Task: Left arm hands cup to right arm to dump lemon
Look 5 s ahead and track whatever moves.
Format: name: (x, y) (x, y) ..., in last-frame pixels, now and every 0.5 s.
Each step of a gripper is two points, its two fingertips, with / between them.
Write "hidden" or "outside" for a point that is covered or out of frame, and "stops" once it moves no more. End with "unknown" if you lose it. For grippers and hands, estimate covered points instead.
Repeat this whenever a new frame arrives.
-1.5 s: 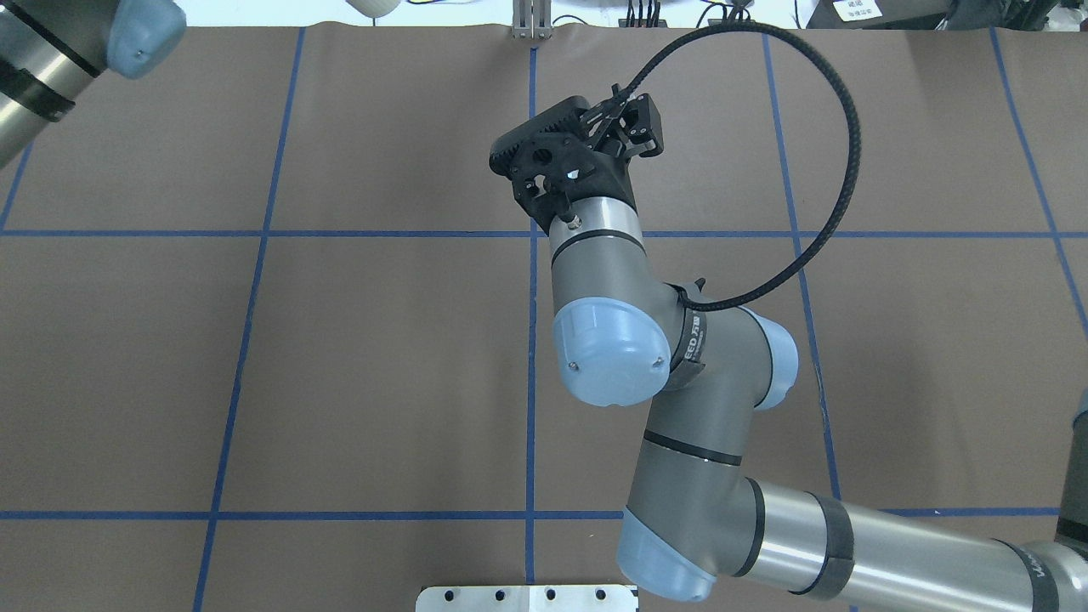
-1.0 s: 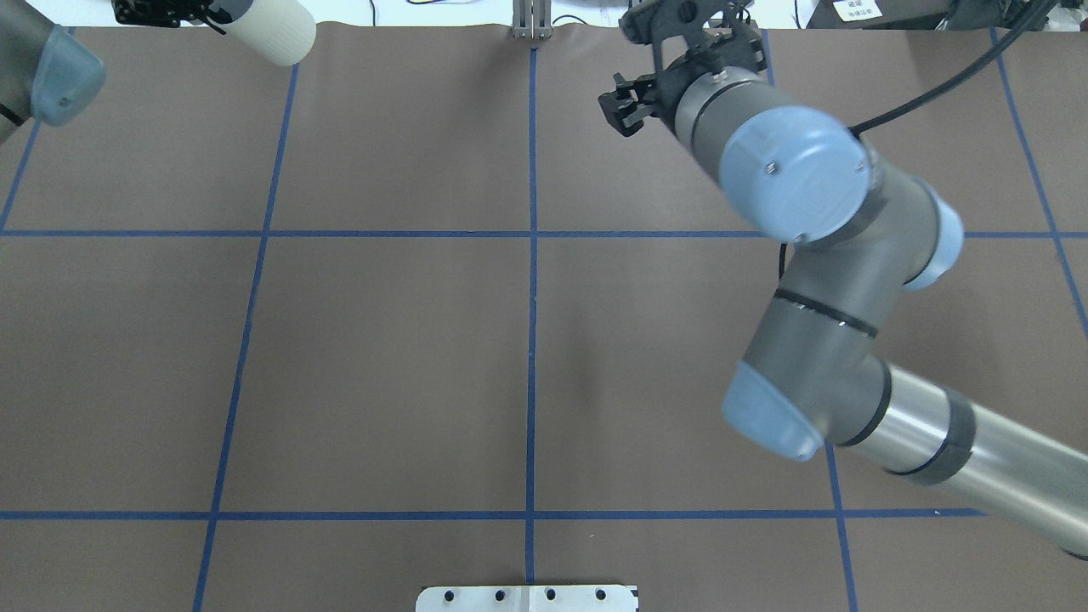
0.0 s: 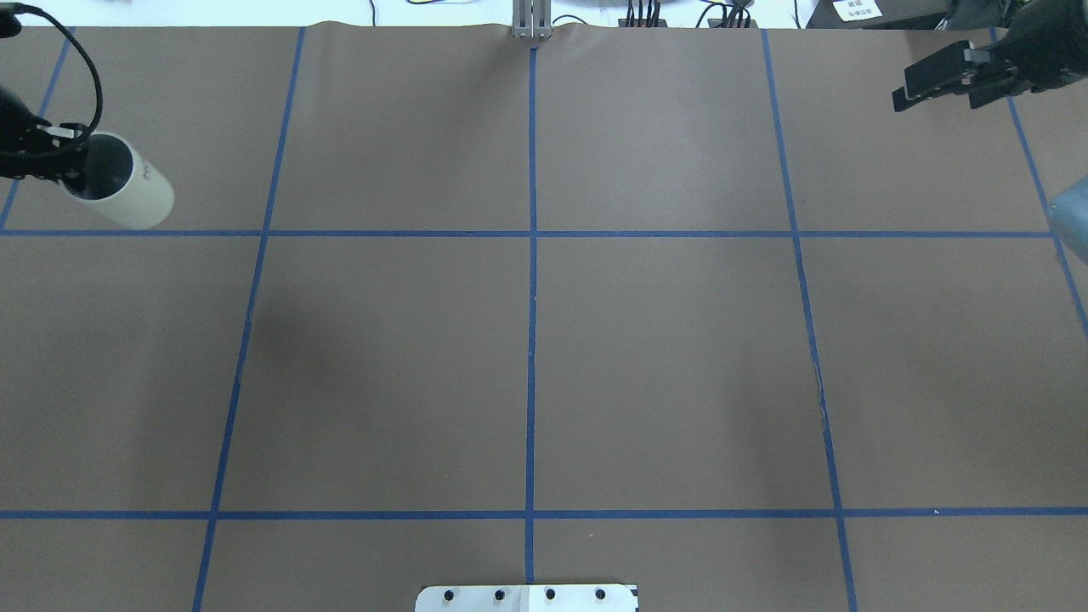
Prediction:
white mug: (119, 180) (120, 235) (120, 290) (113, 330) stops
robot's left gripper: (67, 179)/(71, 179) (2, 243)/(7, 244) (64, 293)/(68, 293) (65, 322)/(71, 322) (13, 317)/(61, 330) outside/(17, 273) outside outside outside outside outside
robot's right gripper: (898, 109)/(968, 107) (999, 169)/(1075, 157) outside outside outside outside outside outside outside outside outside

